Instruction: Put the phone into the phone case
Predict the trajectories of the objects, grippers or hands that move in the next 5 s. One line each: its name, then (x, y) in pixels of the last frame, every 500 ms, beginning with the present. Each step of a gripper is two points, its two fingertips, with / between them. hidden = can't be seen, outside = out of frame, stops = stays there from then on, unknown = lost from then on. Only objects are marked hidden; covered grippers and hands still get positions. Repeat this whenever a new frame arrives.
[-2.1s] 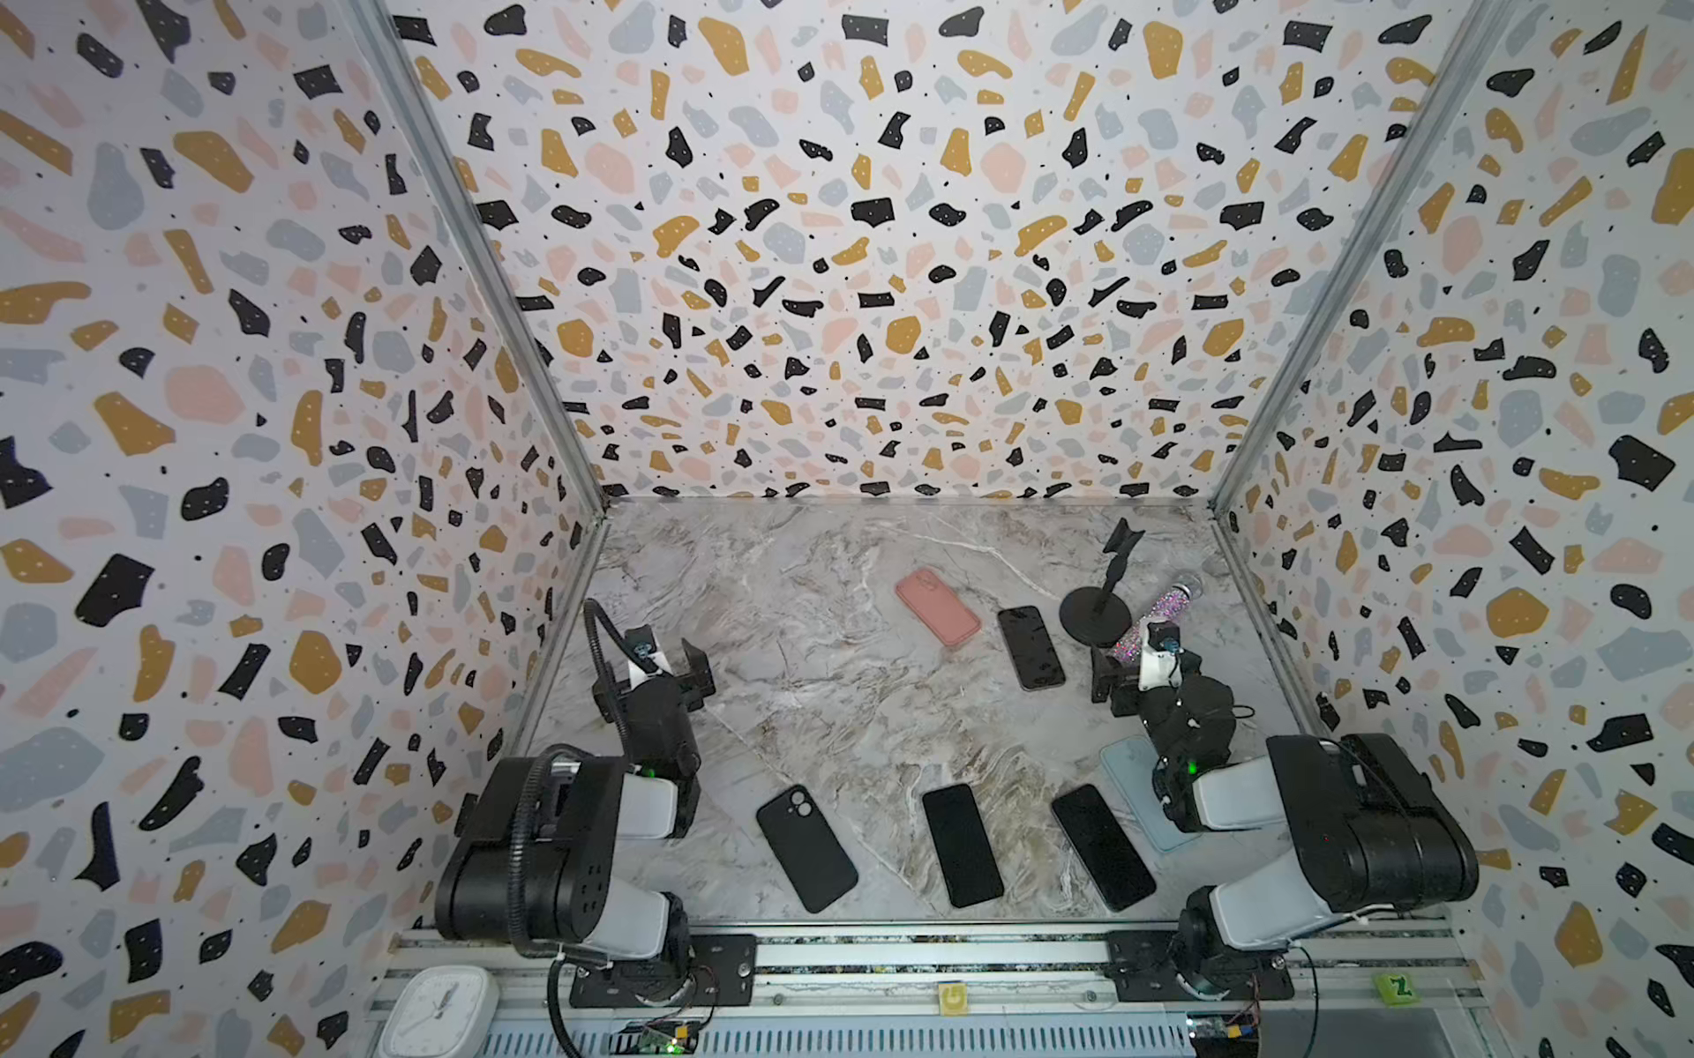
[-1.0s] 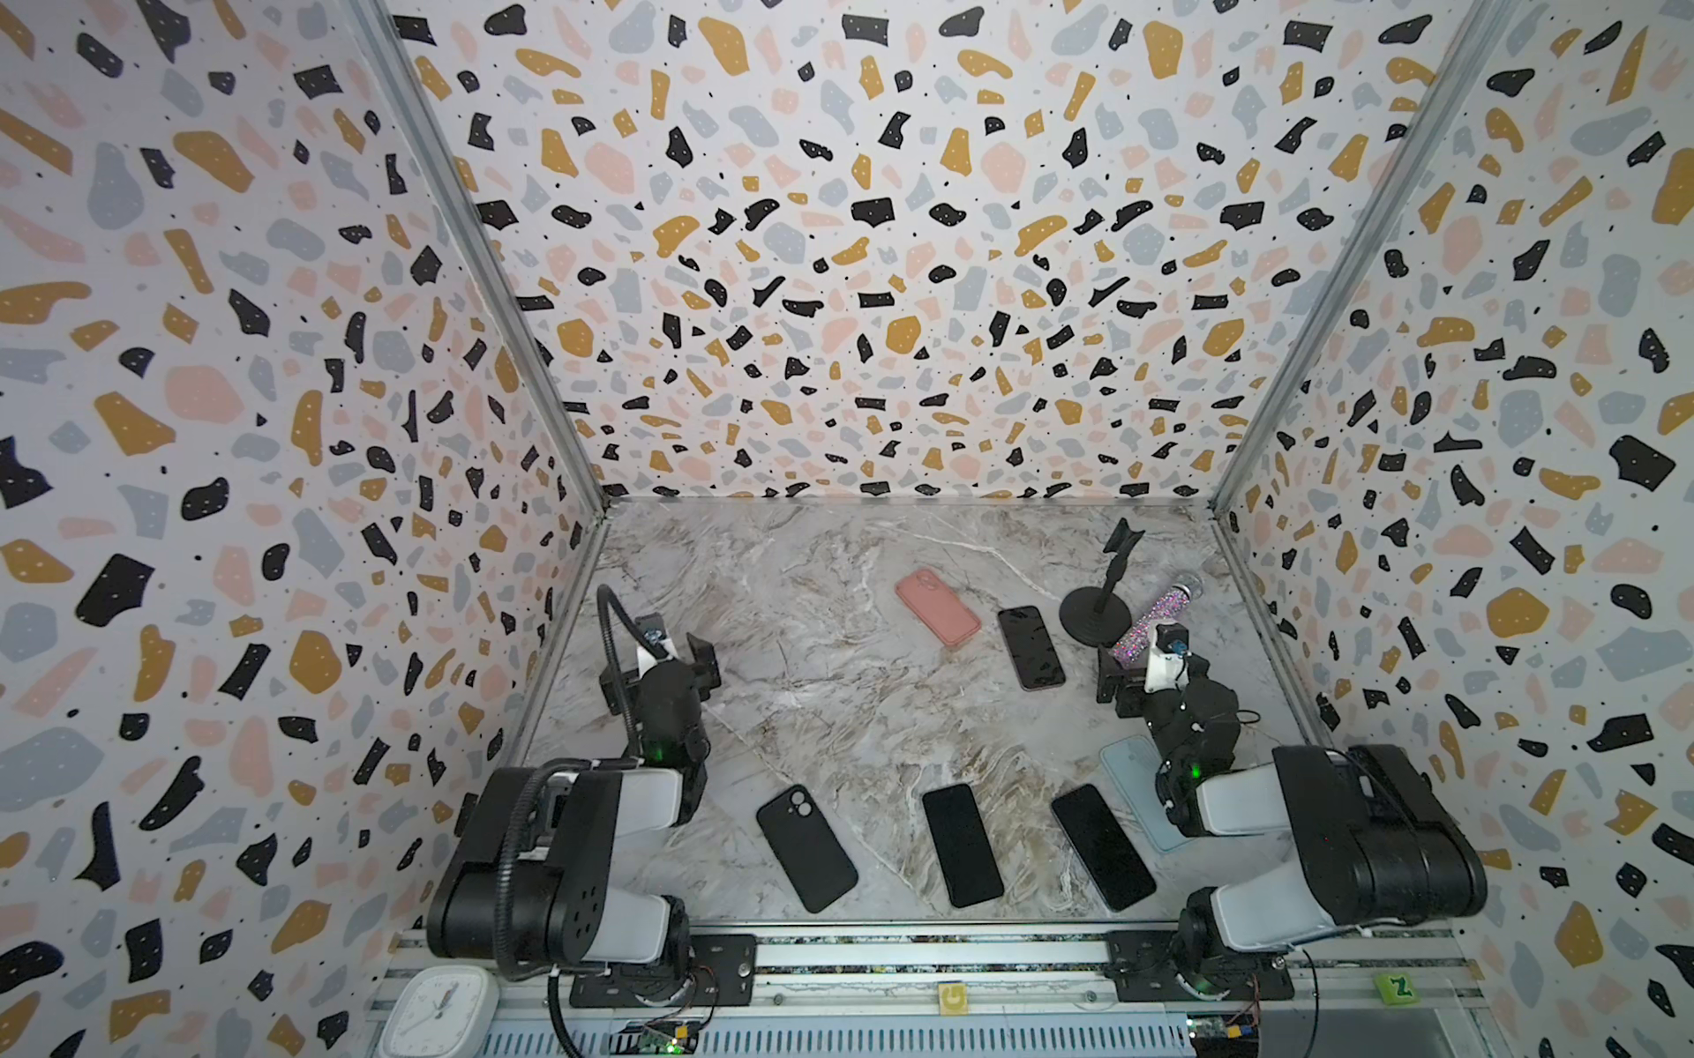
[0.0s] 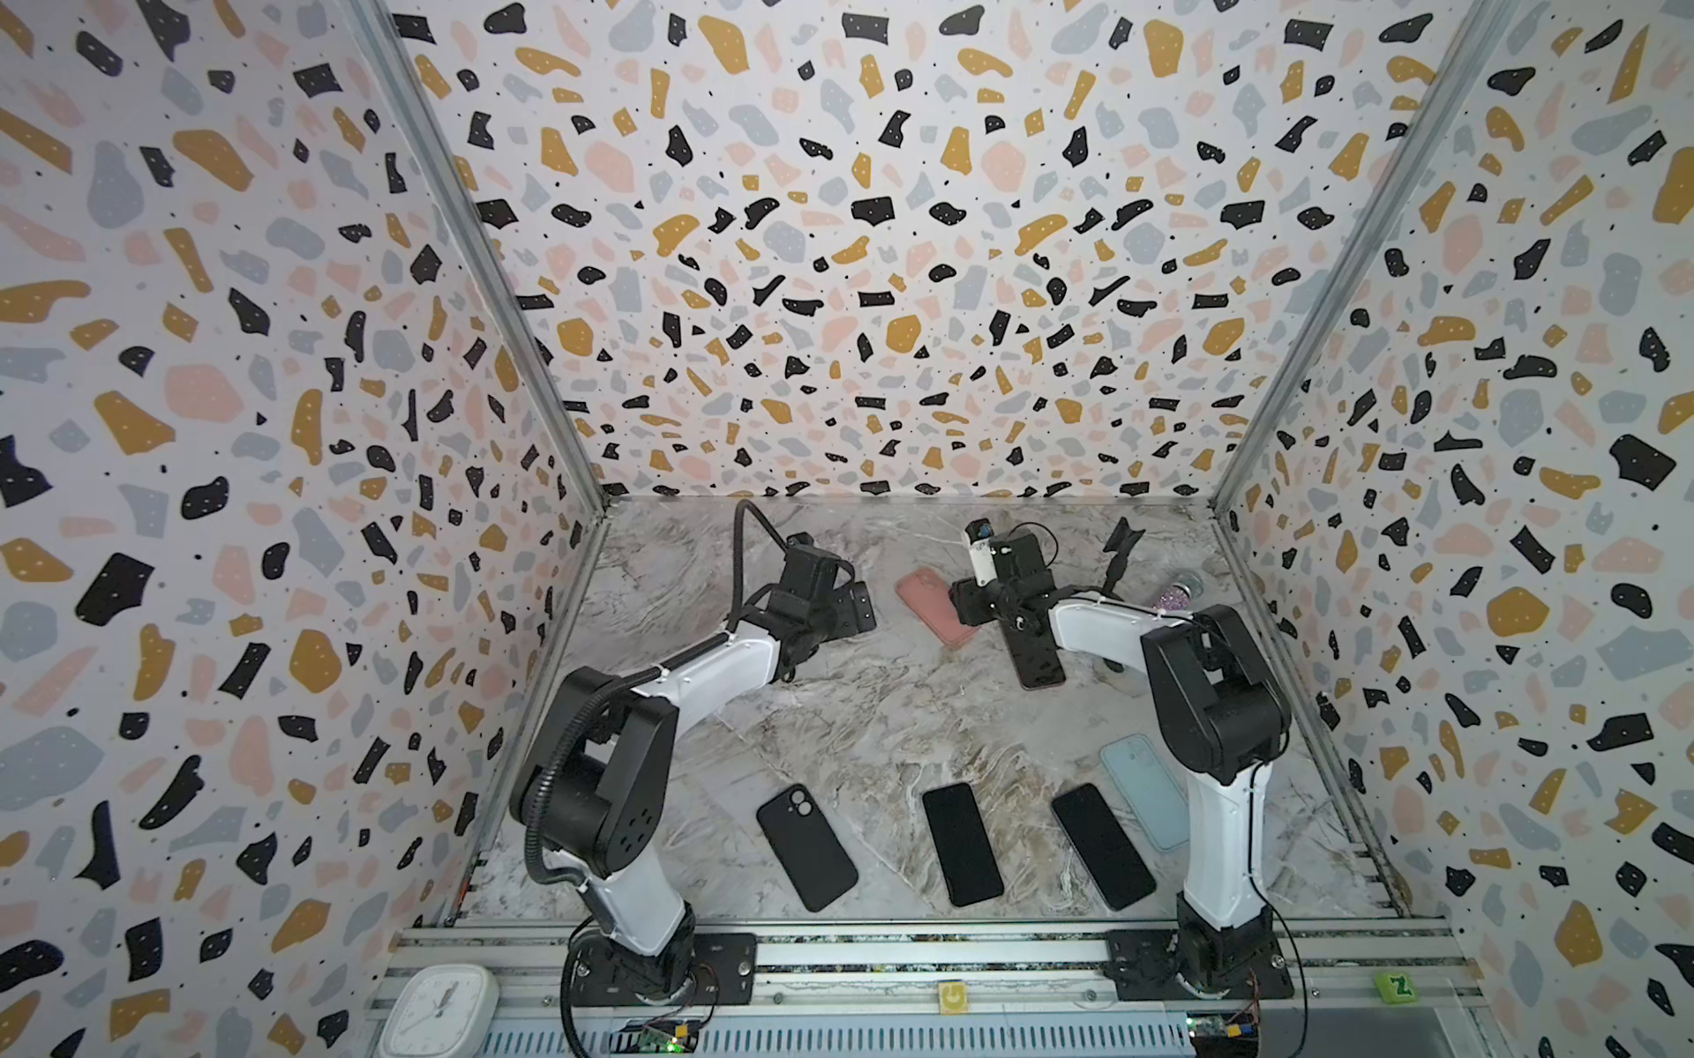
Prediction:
pink phone case: (937, 606) (937, 606) (916, 640) (908, 688) stops
black phone: (1030, 645) (1030, 645) (1030, 645) (1030, 645) (1030, 645) (1030, 645) (1030, 645) (1030, 645) (1021, 650) (1002, 662) (1000, 664)
robot's left gripper: (809, 616)/(867, 603) (827, 654)/(882, 642) (821, 687)/(875, 674) (810, 711)/(864, 699) (810, 712)/(865, 701) (841, 679)/(897, 670) (853, 679)/(908, 670) (855, 684)/(909, 675) (907, 643)/(956, 632) (949, 647)/(982, 632) (979, 648)/(991, 641)
robot's right gripper: (949, 593)/(980, 584) (947, 597)/(957, 593) (936, 629)/(936, 629) (933, 677)/(933, 677) (926, 681)/(948, 674) (1018, 656)/(1055, 651) (1017, 665)/(1064, 659) (1013, 660)/(1055, 655) (999, 665)/(1038, 661) (986, 679)/(1022, 675) (984, 680)/(1020, 676)

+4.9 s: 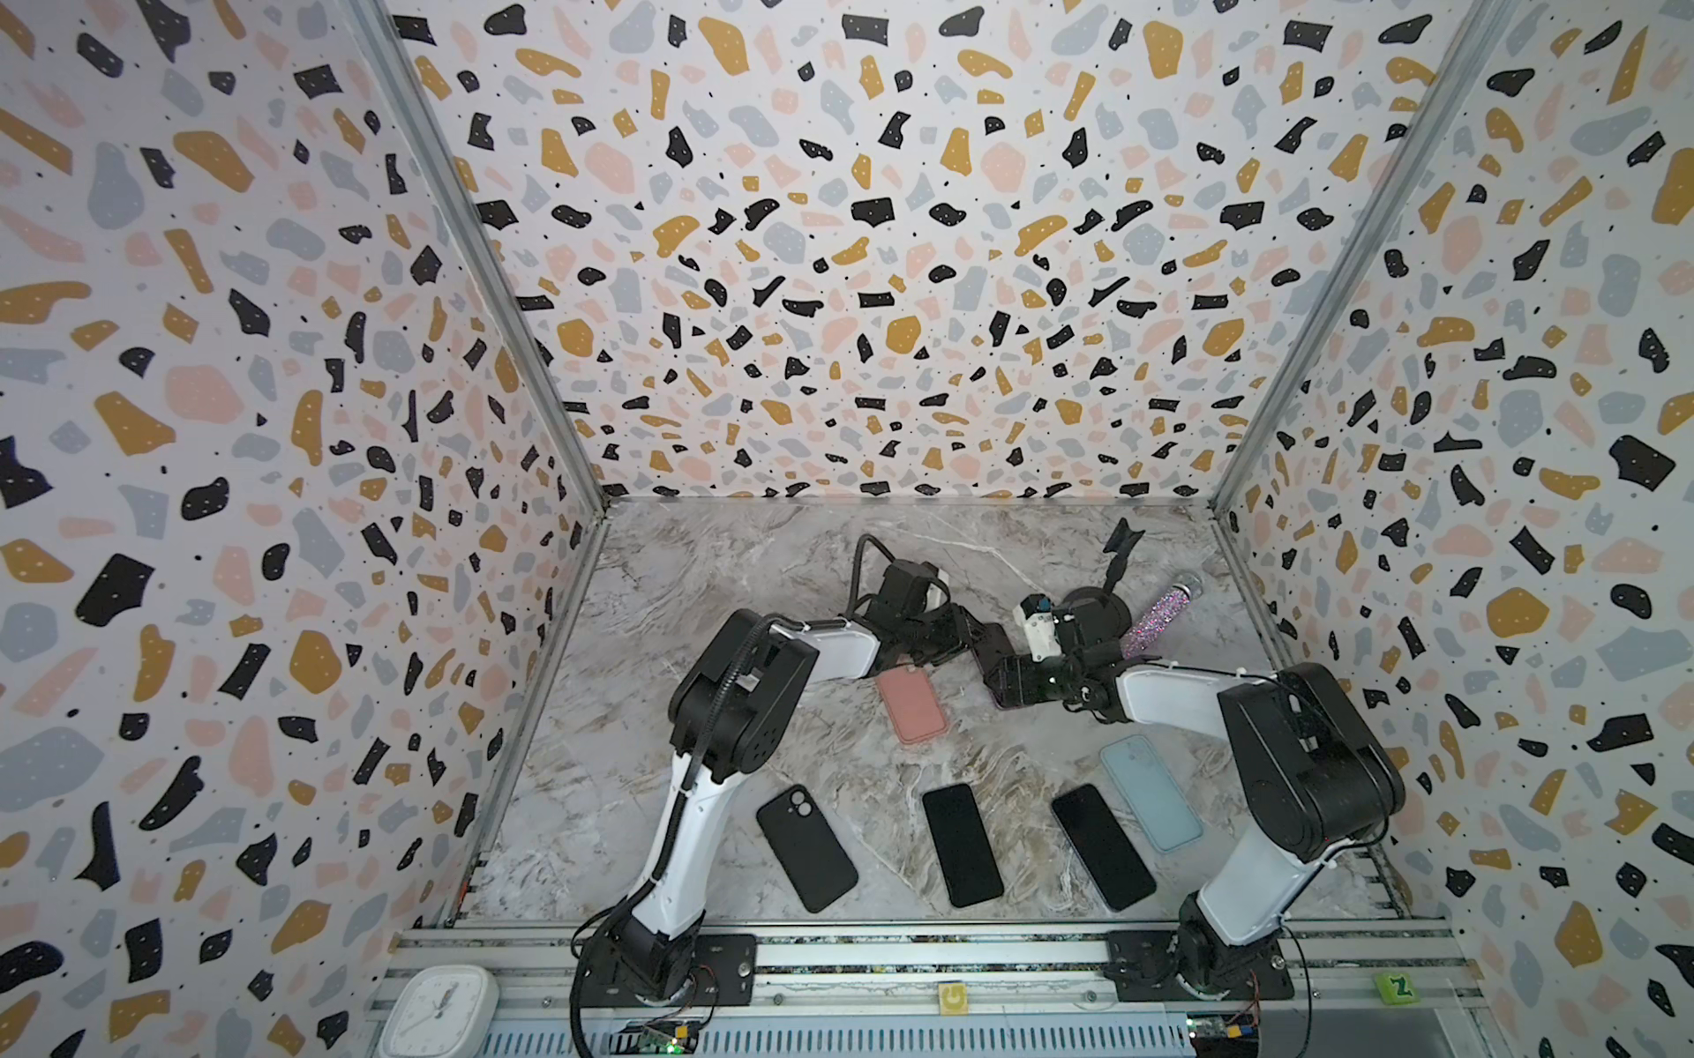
black phone: (1000, 664) (1000, 664) (1000, 664) (1003, 630) (1011, 624) (1011, 631) (1014, 640) (1002, 655) (996, 668) (992, 672) (983, 678)
robot's left gripper: (975, 643)/(993, 635) (991, 639)/(994, 637) (985, 643)/(987, 641) (981, 610)/(982, 608) (988, 606)/(989, 603) (990, 613)/(990, 610) (937, 600)/(964, 582) (874, 635)/(914, 643) (867, 652)/(893, 662) (880, 659)/(888, 663) (867, 678)/(871, 678)
robot's right gripper: (985, 680)/(1021, 676) (987, 677)/(1022, 675) (1011, 648)/(1051, 655) (1053, 673)/(1060, 698) (1045, 658)/(1042, 675) (1038, 658)/(1037, 660) (1041, 665)/(1041, 668) (1033, 673)/(1033, 675) (1027, 686)/(1029, 687) stops

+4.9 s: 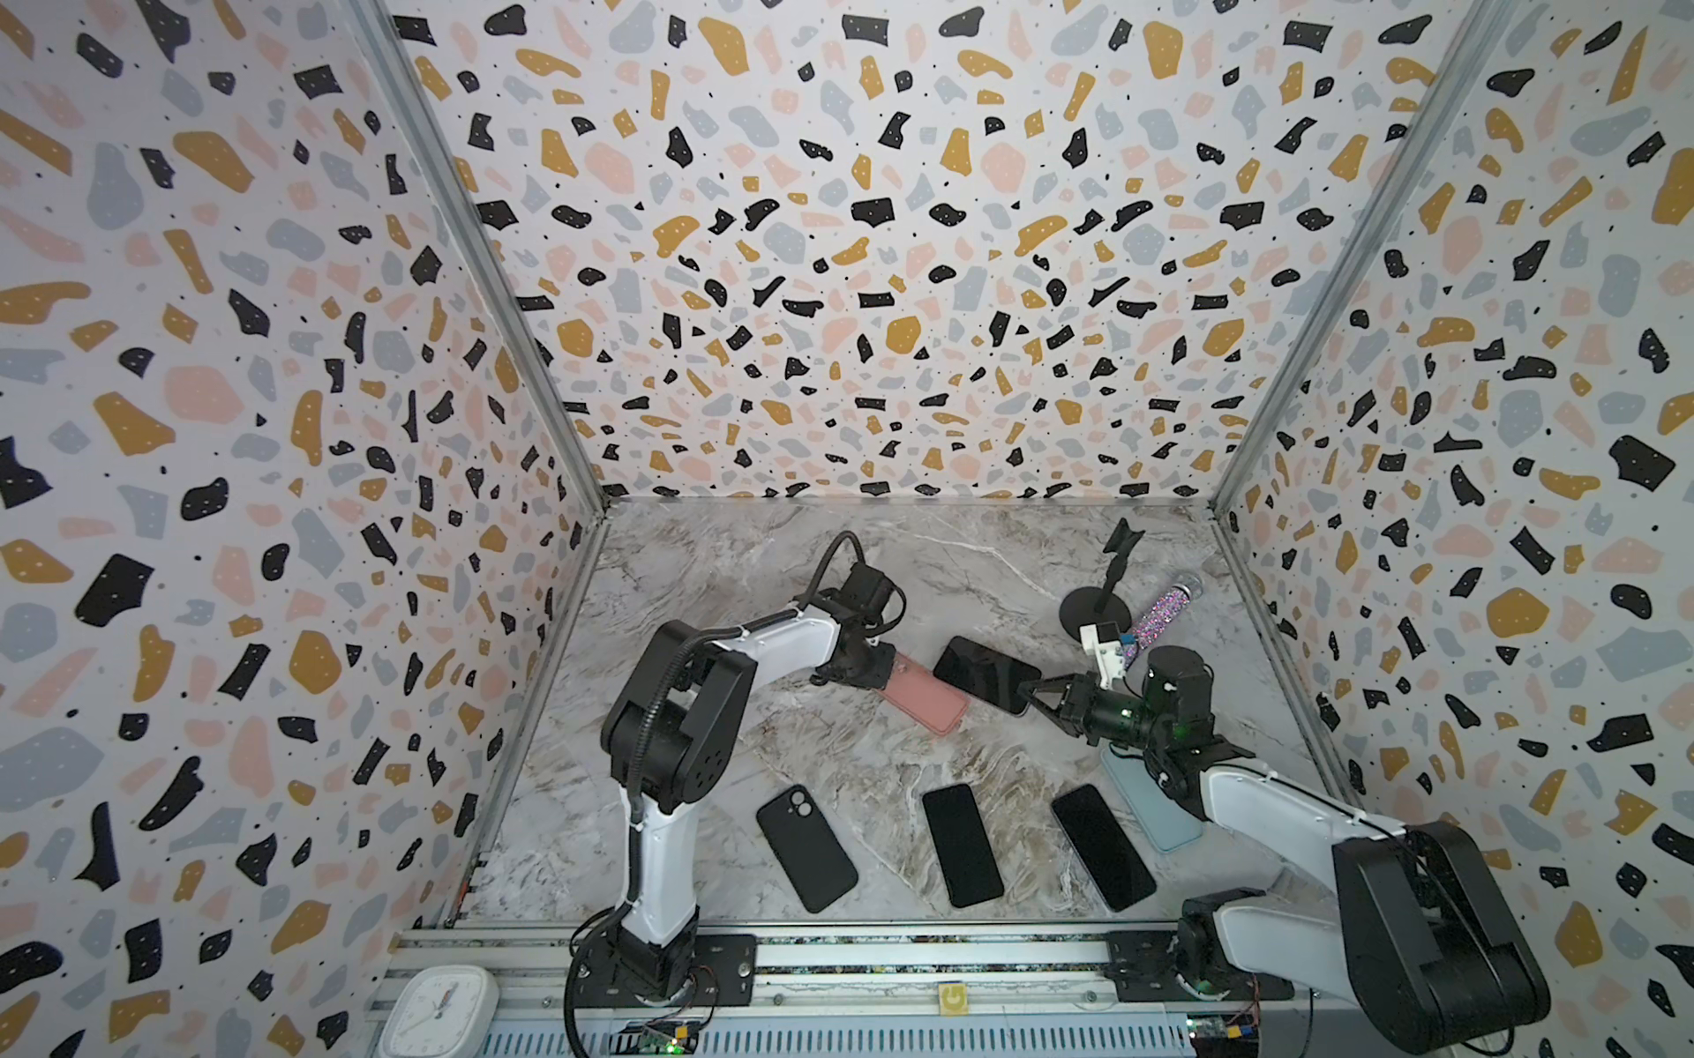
black phone: (987, 674) (953, 698) (940, 689) (937, 690) (933, 690) (929, 689) (924, 688) stops
robot's right gripper: (1020, 688)/(1021, 689) (987, 702)/(988, 705) (971, 693)/(972, 696) (968, 695)/(969, 697) (964, 695)/(966, 698) (962, 695)/(963, 698) (958, 695)/(959, 698) (947, 695)/(949, 697) stops

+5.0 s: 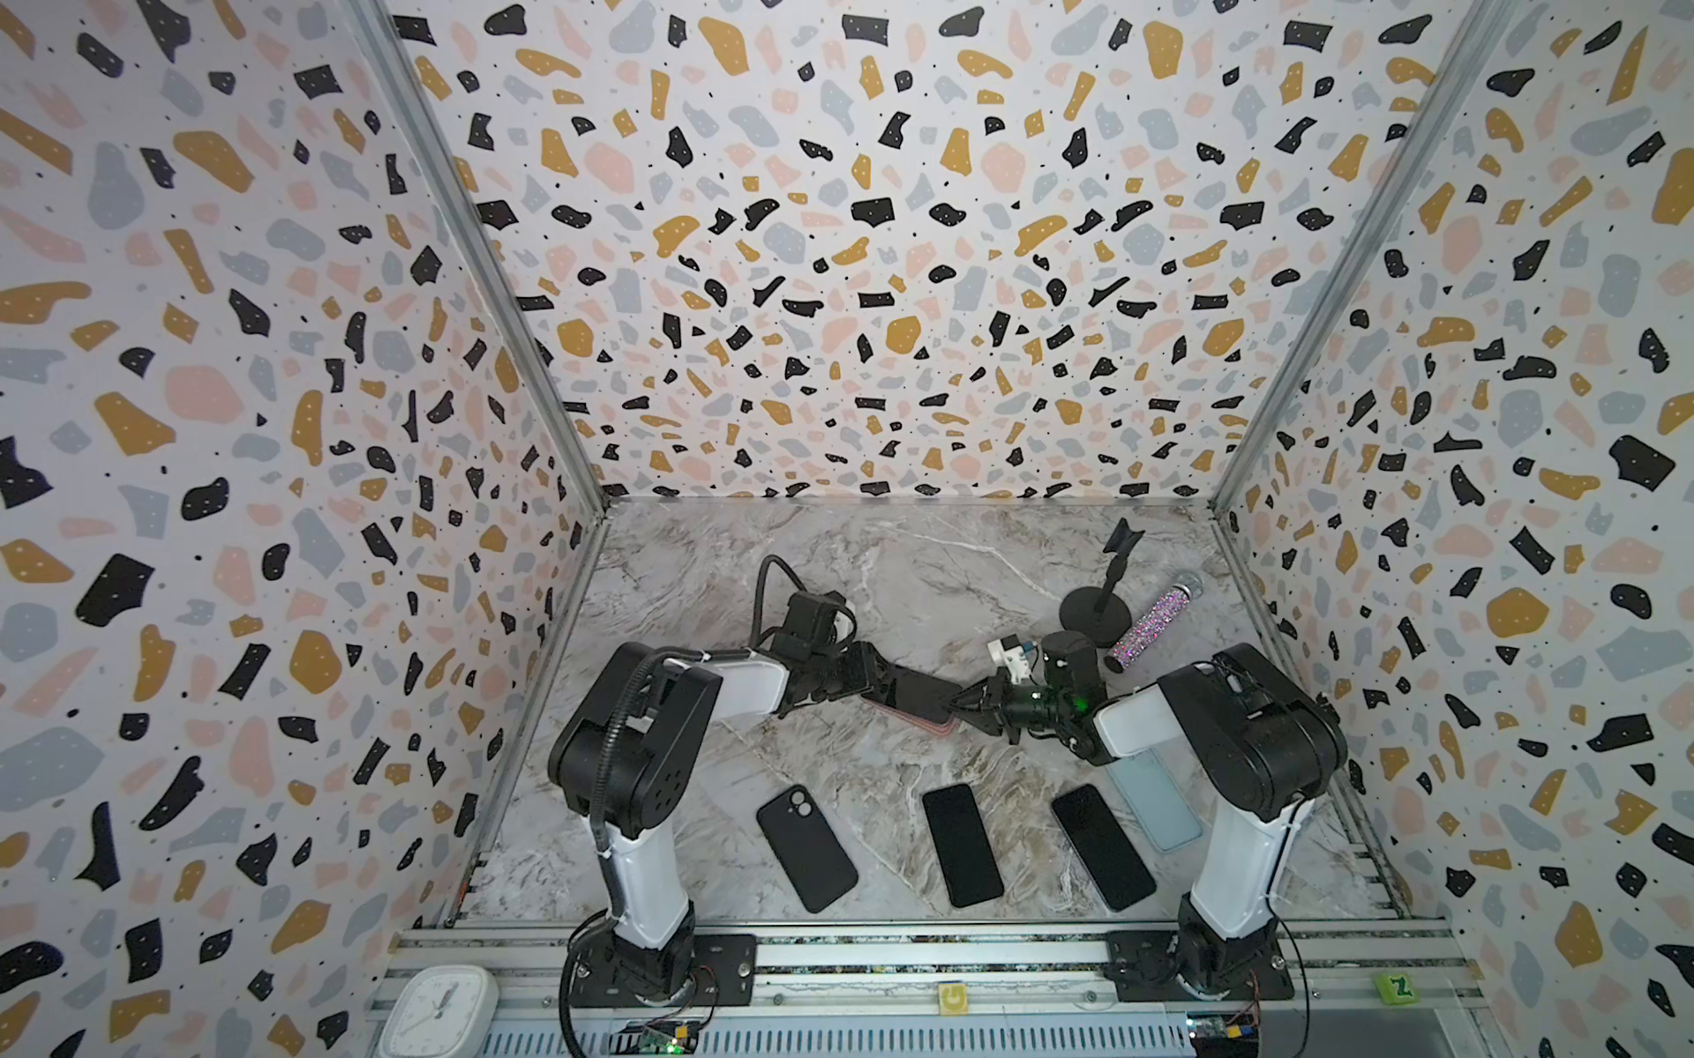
robot's left gripper: (871, 679)/(894, 672) (870, 680)/(894, 673) (874, 686)/(900, 679) (861, 713)/(893, 705) (884, 725)/(915, 718) (905, 699)/(931, 694) (900, 713)/(926, 708) (910, 743)/(926, 741) stops
robot's right gripper: (943, 705)/(945, 707) (943, 708)/(948, 714) (954, 706)/(969, 720) (974, 698)/(990, 711) (958, 689)/(977, 695) (951, 708)/(966, 711) (955, 722)/(971, 724) (952, 749)/(966, 750) stops

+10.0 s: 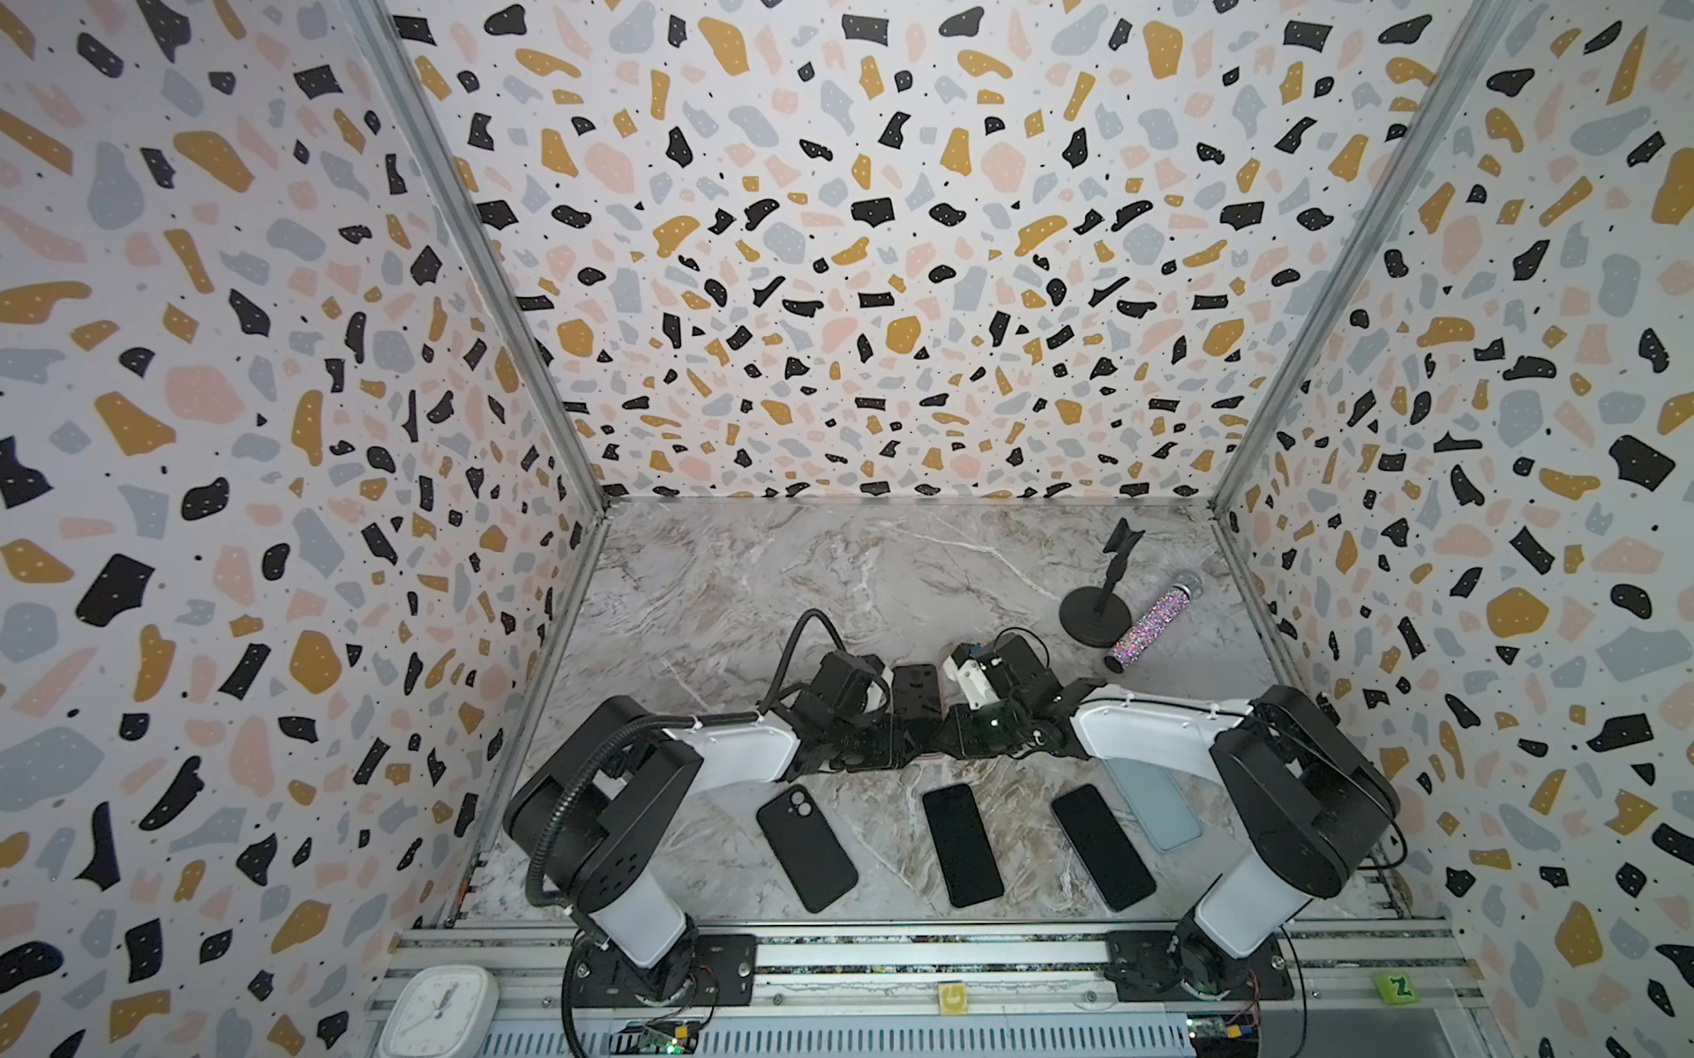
robot's left gripper: (891, 751)/(919, 749) (888, 750)/(911, 747) (891, 750)/(907, 748) (889, 747)/(909, 744) (889, 747)/(901, 745) (884, 743)/(897, 740) (869, 745)/(900, 744) (872, 720)/(925, 732) stops
robot's right gripper: (933, 742)/(941, 742) (939, 747)/(946, 747) (936, 749)/(939, 749) (931, 748)/(934, 748) (931, 750)/(933, 750) (928, 746)/(929, 746) (937, 743)/(950, 743) (955, 726)/(970, 728) stops

